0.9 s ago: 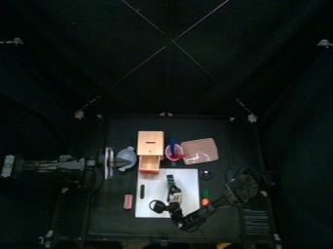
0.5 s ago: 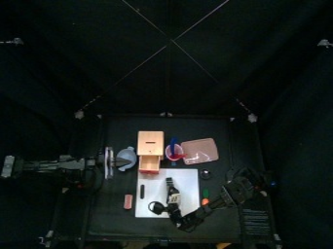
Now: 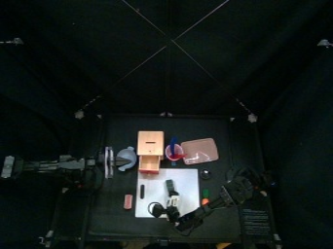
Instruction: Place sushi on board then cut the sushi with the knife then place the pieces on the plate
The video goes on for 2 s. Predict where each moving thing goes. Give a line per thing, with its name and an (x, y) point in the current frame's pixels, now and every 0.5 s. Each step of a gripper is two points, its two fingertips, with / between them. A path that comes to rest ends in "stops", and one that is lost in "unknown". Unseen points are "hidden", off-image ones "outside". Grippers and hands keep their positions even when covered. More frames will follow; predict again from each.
robot's right gripper: (167, 201)/(169, 190) (171, 193)/(177, 182) (186, 186)/(190, 173) (196, 165)/(196, 153) (186, 160)/(185, 148)

